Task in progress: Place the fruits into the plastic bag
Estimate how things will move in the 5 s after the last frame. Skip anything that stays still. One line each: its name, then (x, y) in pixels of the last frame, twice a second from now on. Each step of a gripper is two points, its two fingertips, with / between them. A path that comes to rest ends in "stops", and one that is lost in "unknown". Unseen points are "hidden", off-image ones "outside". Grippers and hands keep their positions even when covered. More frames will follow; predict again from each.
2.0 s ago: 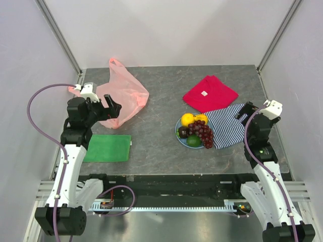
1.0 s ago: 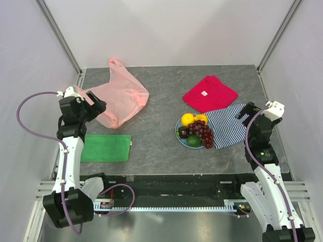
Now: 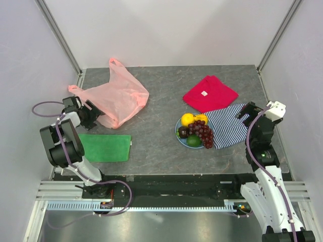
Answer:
pink plastic bag: (120, 97) (120, 97) (126, 91) (129, 93) (141, 107) (148, 115) (150, 116) (151, 117) (155, 116) (155, 119) (154, 123)
robot's left gripper: (96, 124)/(104, 113) (102, 115)/(102, 114) (114, 101)/(114, 101) (126, 93)/(126, 93) (149, 116)/(149, 116) (157, 126)/(157, 126) (159, 129)/(159, 129) (160, 129)/(160, 129) (125, 96)/(142, 104) (125, 106)/(139, 103) (127, 109)/(138, 105)
robot's right gripper: (245, 106)/(262, 115) (243, 106)/(261, 115) (239, 104)/(257, 111) (208, 94)/(220, 97) (185, 90)/(193, 90) (161, 93)/(171, 87) (146, 110)/(155, 102) (150, 108)/(150, 108) (157, 107)/(157, 107) (156, 113)/(156, 113) (153, 118)/(153, 118)

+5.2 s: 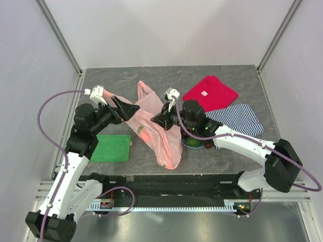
pink plastic bag: (154, 125) (153, 129) (151, 128) (155, 134) (151, 124) (139, 103) (142, 107) (149, 117) (153, 121) (155, 119) (153, 106)
robot's left gripper: (128, 109)/(138, 106) (131, 110)/(131, 110) (129, 111)/(129, 111) (137, 118)/(137, 118) (143, 123)/(143, 123) (137, 101)/(137, 101) (133, 103)/(145, 120) (138, 93)/(150, 102) (145, 96)/(156, 101) (158, 99)/(158, 99) (122, 86)/(122, 86)
robot's right gripper: (152, 119)/(152, 119) (147, 130)/(148, 128) (146, 114)/(158, 107) (140, 102)/(152, 102) (144, 112)/(145, 112) (130, 79)/(130, 79) (142, 102)/(142, 102) (151, 108)/(151, 108) (154, 112)/(154, 112) (160, 113)/(160, 113) (192, 96)/(192, 96)

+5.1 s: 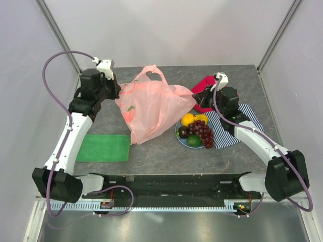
pink plastic bag: (153, 104) (153, 111) (156, 115) (155, 113) (152, 113) (155, 102) (158, 91) (157, 90) (158, 92) (157, 93) (156, 94)
robot's left gripper: (120, 88)/(120, 88) (133, 93)/(133, 93) (143, 96)/(143, 96) (145, 96)/(145, 96) (145, 89)/(149, 93) (132, 63)/(147, 69) (121, 99)/(138, 103) (123, 103)/(138, 104) (129, 102)/(142, 104) (135, 101)/(135, 101) (137, 105)/(137, 105)
robot's right gripper: (194, 95)/(194, 95) (188, 100)/(198, 97) (175, 108)/(186, 100) (171, 116)/(180, 108) (169, 109)/(169, 109) (165, 75)/(165, 75) (163, 85)/(163, 85) (165, 85)/(165, 85) (167, 87)/(167, 87) (177, 91)/(177, 91) (179, 94)/(188, 93)

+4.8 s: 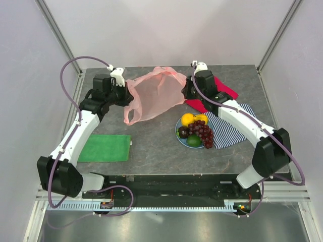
bunch of red grapes: (202, 133) (202, 133) (202, 133) (202, 133) (202, 133) (203, 133) (204, 132) (207, 130) (214, 122) (200, 115) (174, 116)
robot's left gripper: (133, 98)/(133, 98) (139, 106)/(139, 106) (139, 105)/(139, 105) (139, 106)/(139, 106) (139, 106)/(139, 106) (139, 107)/(139, 107) (139, 107)/(139, 107) (139, 107)/(139, 107) (140, 107)/(140, 107) stops
robot's right gripper: (183, 91)/(183, 91) (180, 97)/(195, 93) (197, 115)/(207, 114) (199, 122)/(207, 121) (200, 123)/(206, 122) (201, 123)/(204, 122) (203, 122)/(205, 122) (210, 120)/(211, 120) (219, 113)/(220, 113) (203, 106)/(204, 106) (172, 108)/(172, 108)

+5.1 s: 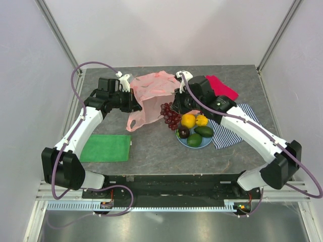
pink plastic bag: (158, 99) (159, 101) (156, 102) (150, 111) (147, 116) (146, 111) (146, 109) (145, 109) (147, 109) stops
bunch of red grapes: (171, 116) (161, 107) (159, 91) (159, 96) hidden (159, 110) (159, 116) stops
robot's left gripper: (142, 108)/(142, 108) (145, 109)/(145, 109) (150, 111)/(150, 111) (158, 107)/(158, 107) (159, 99)/(159, 99) (153, 103)/(153, 103) (150, 103)/(150, 103) (142, 99)/(142, 99) stops
robot's right gripper: (171, 107)/(172, 107) (163, 96)/(164, 96) (160, 80)/(160, 80) (155, 88)/(155, 88) (151, 101)/(151, 101) (151, 107)/(154, 107) (149, 109)/(157, 108) (161, 107)/(171, 106) (189, 112)/(201, 111) (194, 117)/(203, 117) (193, 120)/(199, 120)

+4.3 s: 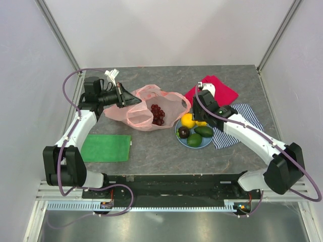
yellow bell pepper: (201, 120) hidden hidden hidden hidden hidden hidden hidden hidden (159, 111) hidden
robot's right gripper: (195, 115)/(203, 115) (194, 118)/(201, 118) (194, 120)/(198, 120) (196, 119)/(199, 120) (196, 121)/(198, 121) (198, 121)/(198, 121) (202, 120)/(202, 120) (205, 115)/(205, 115) (187, 107)/(187, 107) (165, 111)/(165, 111) (147, 115)/(147, 115)

